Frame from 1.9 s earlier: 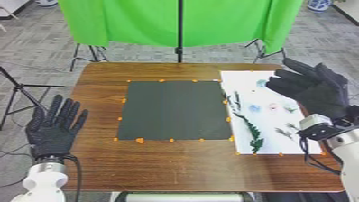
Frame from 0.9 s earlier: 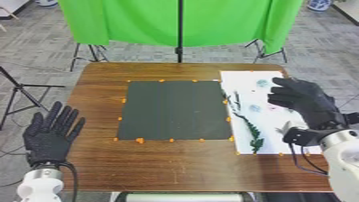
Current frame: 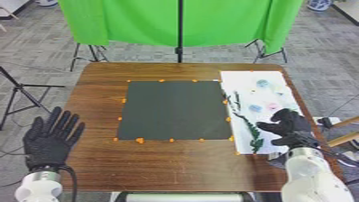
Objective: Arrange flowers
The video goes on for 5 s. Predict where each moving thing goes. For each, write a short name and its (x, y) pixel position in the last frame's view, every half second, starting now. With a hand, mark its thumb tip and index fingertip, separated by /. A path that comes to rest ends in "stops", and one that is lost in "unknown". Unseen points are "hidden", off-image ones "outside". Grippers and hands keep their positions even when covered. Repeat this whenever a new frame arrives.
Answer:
green fern leaf: (253, 135) (253, 135) (251, 136) (249, 138) (253, 139) (254, 140) (251, 140) (247, 136) (242, 129) (238, 123) (213, 109)
right: (272, 143)/(257, 125) (262, 149)/(249, 134) (256, 150)/(250, 136) (250, 150)/(251, 139) (256, 151)/(256, 135) (256, 151)/(253, 134) (250, 151)/(251, 138) (244, 147)/(247, 135) (239, 140)/(241, 126) (233, 133)/(235, 117) (209, 118)/(208, 103)

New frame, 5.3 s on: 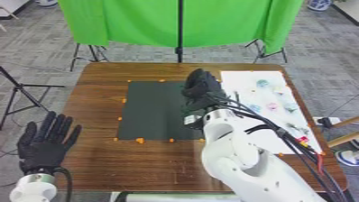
green fern leaf: (191, 98) (160, 109) (141, 114) (136, 115) (135, 117) (135, 118) (135, 119) (135, 120) (137, 122) (138, 123) (141, 123)
left: (32, 123)/(52, 112) (45, 120)/(64, 111) (51, 117)/(69, 109) (51, 117)/(70, 108) (51, 117)/(70, 108) (54, 118)/(72, 109) (57, 119)/(75, 111) (58, 120)/(76, 112) (58, 121)/(76, 113) stops
right: (187, 106)/(183, 93) (158, 117)/(153, 109) (140, 122)/(135, 115) (134, 122)/(130, 115) (133, 125)/(129, 116) (125, 130)/(126, 119) (117, 136)/(122, 123) (116, 139)/(120, 127) (121, 142)/(120, 131) (125, 143)/(120, 135) (128, 139)/(122, 135)

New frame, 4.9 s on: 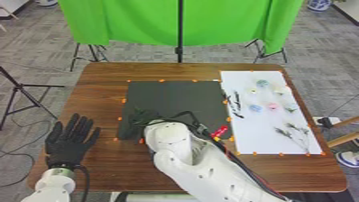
branched sprig with pale buds: (293, 136) (293, 136) (293, 136) (293, 136) (293, 136) (293, 136) (294, 136) (296, 137) (275, 121) (222, 114) (187, 120)
left: (59, 123)/(76, 114) (57, 124)/(75, 116) (57, 124)/(75, 116) (53, 125)/(71, 115) (44, 119)/(63, 108) (44, 117)/(62, 107) (45, 120)/(63, 109) (45, 124)/(63, 113) (49, 125)/(67, 114) (62, 121)/(80, 111) (77, 118)/(93, 110)
right: (127, 139)/(121, 134) (133, 140)/(126, 137) (135, 140)/(124, 132) (195, 102)/(174, 91) (291, 105)/(272, 96) (302, 124)/(288, 118) (295, 136)/(289, 130) (291, 141)/(297, 134) (275, 127)/(277, 119) (227, 121)/(226, 111) (189, 125)/(190, 116)

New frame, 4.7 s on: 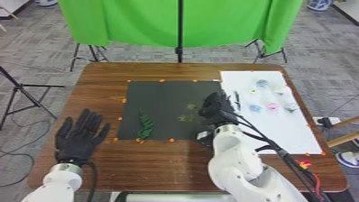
branched sprig with pale buds: (196, 116) (181, 122) (178, 125) (178, 125) (178, 125) (177, 124) (172, 123) stops
left: (69, 118)/(86, 109) (82, 117)/(98, 111) (82, 118)/(100, 112) (71, 121)/(89, 114) (60, 124)/(78, 116) (61, 126)/(79, 118) (62, 128)/(80, 119) (64, 128)/(82, 119) stops
right: (201, 122)/(200, 113) (181, 127)/(183, 118) (176, 130)/(175, 120) (188, 133)/(188, 120) (200, 137)/(201, 120) (194, 143)/(194, 119) (183, 147)/(186, 120) (177, 150)/(180, 122) (186, 137)/(194, 115) (220, 116)/(223, 103) (229, 110)/(229, 100)

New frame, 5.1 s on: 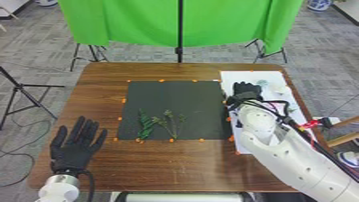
dark green forked sprig: (233, 104) (233, 104) (226, 103) (220, 102) (213, 101) (202, 118) (200, 120) (198, 121) stops
right: (228, 109)/(228, 100) (228, 110)/(229, 101) (220, 109)/(222, 100) (213, 108)/(214, 98) (205, 107)/(207, 97) (195, 123)/(197, 113) (193, 127)/(196, 114) (195, 125)/(196, 111) (199, 123)/(195, 112) (196, 137)/(192, 122) (197, 135)/(192, 120)

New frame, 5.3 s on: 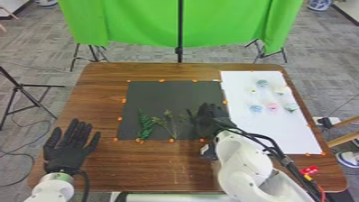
blue flower head: (255, 108) (255, 108) (255, 108) (255, 108) (235, 111) (168, 98) (135, 106) (124, 115) hidden hidden hidden
left: (57, 128)/(75, 120) (59, 126)/(76, 118) (60, 125)/(78, 116) (61, 123)/(79, 114) (61, 124)/(80, 116) (65, 125)/(83, 117) (70, 121)/(87, 113) stops
right: (197, 134)/(192, 119) (215, 129)/(212, 115) (232, 125)/(232, 111) (250, 121)/(252, 107) (233, 119)/(232, 107) (170, 105)/(165, 92) (138, 113)/(131, 101) (126, 121)/(116, 106) (123, 127)/(114, 109) (122, 133)/(117, 112) (121, 136)/(120, 112)

